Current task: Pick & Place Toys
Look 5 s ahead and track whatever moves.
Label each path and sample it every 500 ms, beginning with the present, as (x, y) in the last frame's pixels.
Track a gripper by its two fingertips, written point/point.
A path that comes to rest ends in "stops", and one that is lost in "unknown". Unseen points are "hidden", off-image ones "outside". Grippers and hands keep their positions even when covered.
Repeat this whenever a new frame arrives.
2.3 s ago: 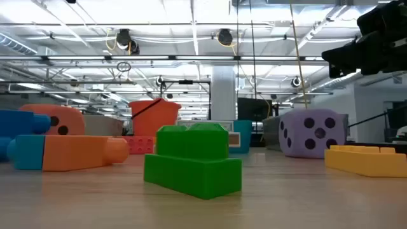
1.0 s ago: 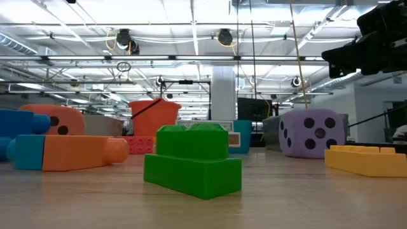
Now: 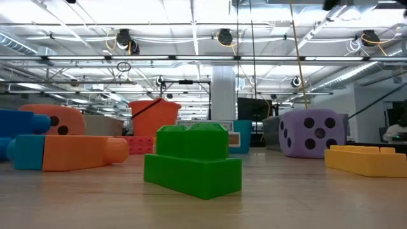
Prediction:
robot's right gripper: outside outside outside outside outside outside outside outside outside outside (248, 4)/(248, 4)

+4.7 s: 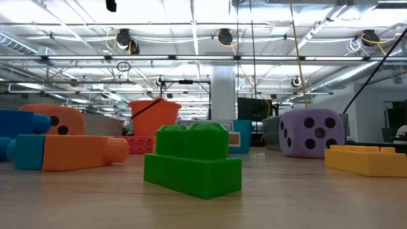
pink studded block: (135, 145) (135, 145) (135, 145) (135, 145) (135, 145) (135, 145) (135, 145) (135, 145) (138, 145) (150, 145) (152, 145)
robot's left gripper: outside outside (144, 3)/outside (149, 14)/(150, 11) (153, 21)/(153, 17) (155, 54)/(158, 44) (166, 90)/(176, 70) (160, 118)/(175, 99) (168, 133)/(184, 115) (188, 140)/(203, 120) (190, 138)/(203, 122)
robot's right gripper: outside (251, 28)/(251, 28) (244, 30)/(244, 30) (254, 40)/(254, 44) (264, 23)/(258, 38) (271, 26)/(264, 42) (290, 17)/(280, 36) (297, 25)/(289, 47) (294, 36)/(287, 58) (294, 36)/(287, 58) (291, 40)/(284, 61)

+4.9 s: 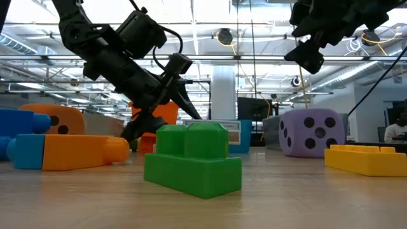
white card box: (212, 127) (216, 126) (230, 102) (233, 31) (187, 47) (140, 64) (104, 78) (109, 83) (109, 83) (109, 83) (102, 90)
robot's left gripper: (189, 139)/(204, 121) (199, 127)/(203, 121) (217, 93)/(219, 86) (213, 31)/(214, 24) (145, 32)/(148, 29) (89, 60)/(93, 60) (102, 67)/(106, 67) (105, 71)/(109, 71) (106, 71)/(109, 70) (104, 72)/(108, 71) (102, 74)/(107, 73)
robot's right gripper: (291, 40)/(285, 61) (291, 40)/(284, 61) (291, 40)/(284, 61) (286, 40)/(281, 60) (280, 40)/(276, 59) (275, 38)/(271, 55) (269, 23)/(265, 43) stops

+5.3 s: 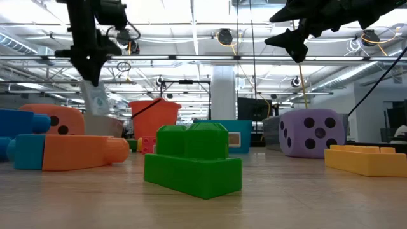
white card box: (95, 98) (90, 108) (93, 114) (94, 125) hidden hidden hidden hidden hidden hidden hidden
robot's left gripper: (90, 89)/(94, 89) (90, 95)/(94, 95) (93, 104)/(97, 104) (93, 114)/(97, 114) (93, 118)/(98, 118) (95, 111)/(105, 111) (112, 85)/(120, 82) (146, 24)/(149, 15) (155, 1)/outside outside outside

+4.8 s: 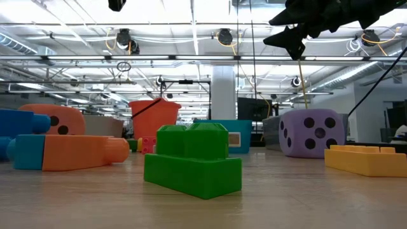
robot's left gripper: outside outside outside outside outside outside outside outside (84, 50)/(91, 44) (60, 74)/(69, 74) (49, 82)/(65, 83)
robot's right gripper: (268, 26)/(264, 43) (268, 26)/(264, 43) (267, 21)/(263, 40) (262, 5)/(259, 27) outside/(253, 18) outside/(260, 4) (271, 4)/(264, 17) (272, 5)/(267, 25) (270, 8)/(266, 28) (273, 26)/(269, 42) (278, 27)/(272, 43)

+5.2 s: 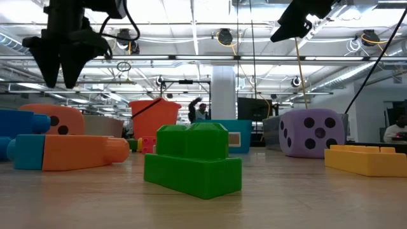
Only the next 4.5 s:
large orange die: (52, 130) (52, 130) (52, 130) (52, 129) (53, 128) (54, 128) (56, 126) (56, 125) (45, 127) (37, 129)
robot's left gripper: (42, 88)/(63, 90) (39, 100)/(64, 100) (45, 101)/(69, 101) (37, 109)/(62, 109) (43, 113)/(68, 111) (46, 113)/(62, 110) (53, 114)/(72, 110) (63, 109)/(84, 103) (117, 103)/(135, 88) (144, 114)/(157, 107)
robot's right gripper: (278, 27)/(272, 43) (277, 28)/(272, 43) (275, 30)/(271, 45) (275, 30)/(271, 45) (275, 30)/(271, 45) (275, 30)/(271, 45) (275, 29)/(269, 43) (269, 7)/(264, 23) (271, 12)/(265, 26) (277, 21)/(271, 34)

